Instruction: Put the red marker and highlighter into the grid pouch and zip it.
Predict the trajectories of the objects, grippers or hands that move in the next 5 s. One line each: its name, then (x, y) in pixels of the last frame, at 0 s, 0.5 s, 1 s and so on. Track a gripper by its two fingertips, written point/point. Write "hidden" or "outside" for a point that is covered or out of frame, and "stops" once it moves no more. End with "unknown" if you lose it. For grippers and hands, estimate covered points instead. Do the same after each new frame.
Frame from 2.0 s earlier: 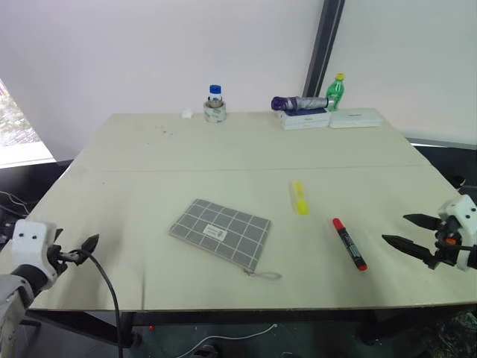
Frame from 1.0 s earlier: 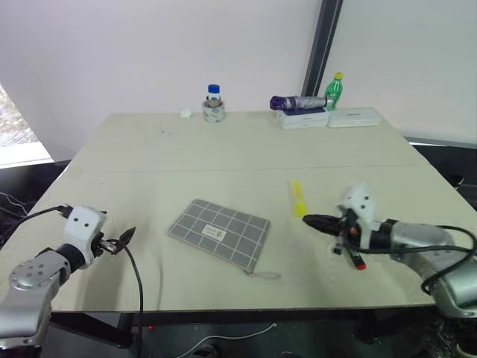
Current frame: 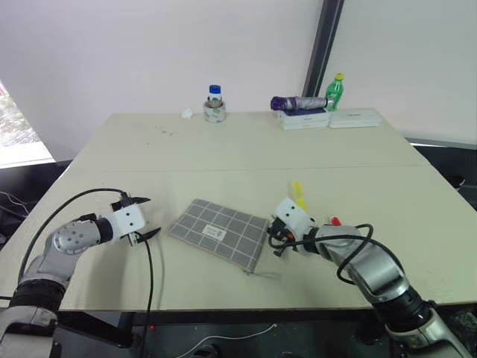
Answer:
grey grid pouch: (221, 233) (230, 231) (231, 232) (225, 233) (223, 233) (220, 233) (215, 233) (216, 233) (220, 234) (221, 239) (223, 241)
yellow highlighter: (300, 198) (300, 198) (297, 197) (292, 196) stops
left gripper: (151, 199)/(162, 227) (173, 204)/(181, 234) (175, 212)/(180, 243) (162, 212)/(169, 242) (179, 212)/(180, 246) (190, 214)/(189, 250) (178, 219)/(182, 253) (155, 213)/(161, 245) (175, 205)/(177, 236) (190, 217)/(188, 251) (199, 237)/(197, 249)
right gripper: (268, 228)/(267, 231) (264, 216)/(262, 219) (265, 213)/(263, 216) (274, 219)/(273, 222) (270, 220)/(269, 223) (266, 219)/(265, 222) (264, 217)/(263, 220) (264, 217)/(262, 220) (263, 216)/(262, 219) (261, 212)/(260, 215) (258, 211)/(257, 214)

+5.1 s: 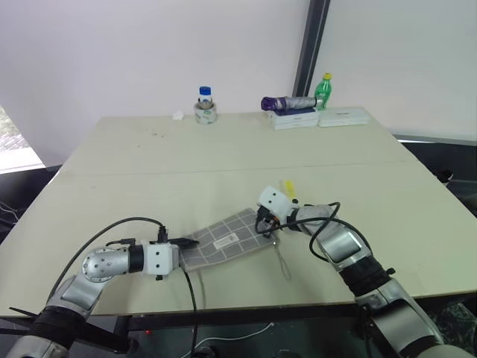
grey grid pouch: (223, 240) (207, 221) (193, 209) (197, 209) (201, 209) (212, 204) (223, 199) (223, 195) (223, 204) (223, 201) (233, 202)
left gripper: (200, 242)/(198, 246) (181, 225)/(181, 228) (170, 215)/(171, 218) (185, 224)/(187, 227) (199, 230)/(200, 233) (206, 214)/(208, 217) (213, 199)/(216, 202) (210, 194)/(213, 196) (210, 203)/(213, 205) (209, 199)/(212, 201) (218, 200)/(220, 202)
right gripper: (258, 211)/(256, 214) (260, 210)/(259, 213) (261, 210)/(260, 213) (260, 209)/(259, 212) (260, 210)/(259, 213) (270, 196)/(262, 204) (279, 181)/(265, 194) (286, 178)/(269, 189) (283, 174)/(269, 183) (273, 183)/(271, 185) (254, 192)/(252, 194)

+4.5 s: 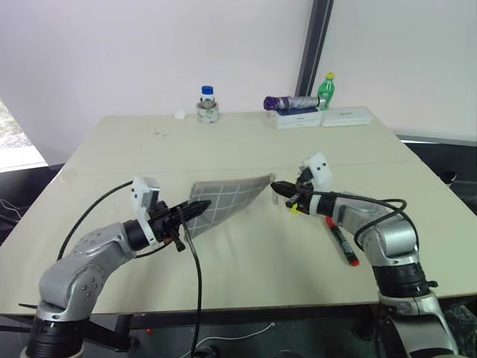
grey grid pouch: (223, 201) (233, 202) (243, 202) (247, 202) (250, 199) (244, 195) (229, 185) (225, 183) (221, 184) (228, 189) (235, 194)
yellow highlighter: (291, 196) hidden hidden hidden (298, 198) (298, 198) (298, 198) (297, 198) (294, 198) (296, 198) (306, 197)
left gripper: (209, 199)/(212, 201) (218, 200)/(220, 202) (227, 200)/(229, 202) (229, 203)/(231, 206) (231, 202)/(233, 204) (223, 195)/(226, 197) (206, 182)/(209, 184) (206, 184)/(209, 186) (208, 192)/(211, 193) (213, 201)/(216, 203) (217, 205)/(220, 207)
right gripper: (273, 183)/(271, 185) (254, 192)/(252, 194) (236, 201)/(233, 204) (238, 200)/(236, 202) (234, 202)/(230, 208) (256, 190)/(241, 211) (294, 186)/(277, 203) (300, 191)/(290, 204) (304, 194)/(298, 207) (305, 196)/(293, 206) (315, 199)/(307, 207)

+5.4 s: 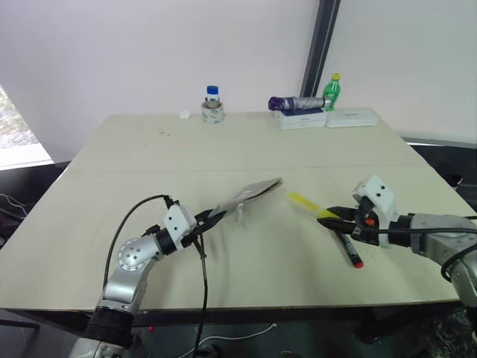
grey grid pouch: (244, 197) (250, 199) (253, 208) (256, 219) (259, 230) (261, 223) (263, 221) (264, 223) (265, 225) (268, 229) (266, 224)
yellow highlighter: (312, 207) (297, 208) (293, 218) (288, 232) (283, 246) (308, 231) (317, 226) (313, 229) (309, 233) (295, 237) (278, 229)
left gripper: (224, 209)/(227, 211) (228, 212)/(230, 214) (233, 224)/(234, 227) (237, 237)/(237, 241) (241, 251)/(240, 256) (238, 237)/(236, 243) (236, 232)/(235, 238) (237, 234)/(236, 239) (238, 236)/(237, 241) (243, 241)/(241, 245) (241, 234)/(240, 239)
right gripper: (325, 210)/(317, 219) (312, 210)/(303, 220) (307, 218)/(300, 230) (301, 229)/(296, 243) (294, 241)/(291, 256) (322, 227)/(316, 241) (332, 223)/(325, 237) (328, 226)/(321, 240) (323, 229)/(317, 243) (307, 230)/(302, 248) (312, 226)/(304, 249)

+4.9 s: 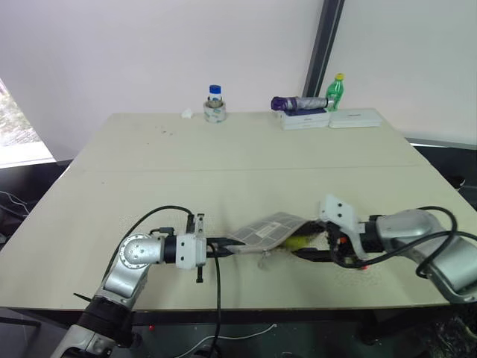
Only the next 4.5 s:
grey grid pouch: (270, 233) (259, 204) (266, 206) (272, 207) (277, 212) (278, 219) (279, 226) (280, 195) (282, 184) (278, 193)
yellow highlighter: (284, 240) (267, 204) (274, 204) (280, 206) hidden hidden (289, 221) (290, 189) (292, 178) hidden
red and black marker: (347, 242) (349, 244) (346, 243) (338, 227) (331, 222) (305, 226) (279, 230) hidden hidden hidden
left gripper: (246, 244)/(244, 249) (231, 211)/(233, 217) (239, 214)/(240, 220) (244, 216)/(246, 222) (249, 220)/(249, 226) (251, 228)/(250, 234) (253, 236)/(252, 243) (254, 199)/(256, 203) (259, 190)/(263, 192) (255, 195)/(259, 197)
right gripper: (295, 228)/(291, 252) (351, 224)/(337, 242) (353, 240)/(345, 248) (348, 228)/(346, 236) (338, 220)/(336, 229) (322, 214)/(321, 236) (305, 208)/(305, 243) (300, 197)/(290, 218) (282, 189)/(275, 197) (303, 183)/(299, 187)

